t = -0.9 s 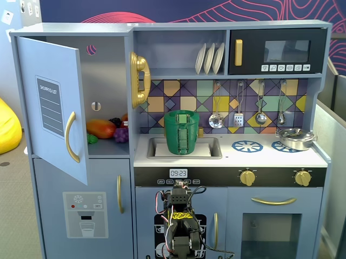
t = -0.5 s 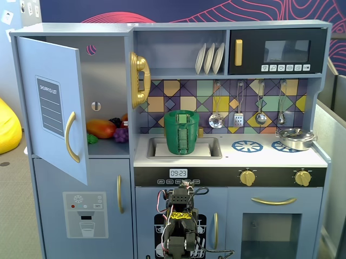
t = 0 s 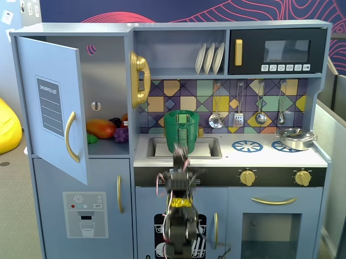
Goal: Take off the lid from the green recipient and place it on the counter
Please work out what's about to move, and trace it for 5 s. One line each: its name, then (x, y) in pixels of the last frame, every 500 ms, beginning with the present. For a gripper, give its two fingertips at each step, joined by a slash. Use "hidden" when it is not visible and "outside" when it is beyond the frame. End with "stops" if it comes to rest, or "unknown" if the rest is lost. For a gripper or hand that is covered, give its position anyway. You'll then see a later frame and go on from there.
green plastic lid: (182, 117) (182, 117) (182, 117) (183, 117) (204, 120) (225, 124) (245, 127) (245, 140) (243, 149) stops
black robot gripper: (184, 165)/(178, 165) (188, 127)/(175, 127) (188, 122)/(178, 122) (187, 117)/(180, 117) (206, 120)/(199, 121) (226, 124)/(218, 125) (245, 128)/(237, 129) (245, 140)/(237, 142) (244, 148)/(234, 150) (235, 154)/(223, 156) (213, 170)/(204, 171)

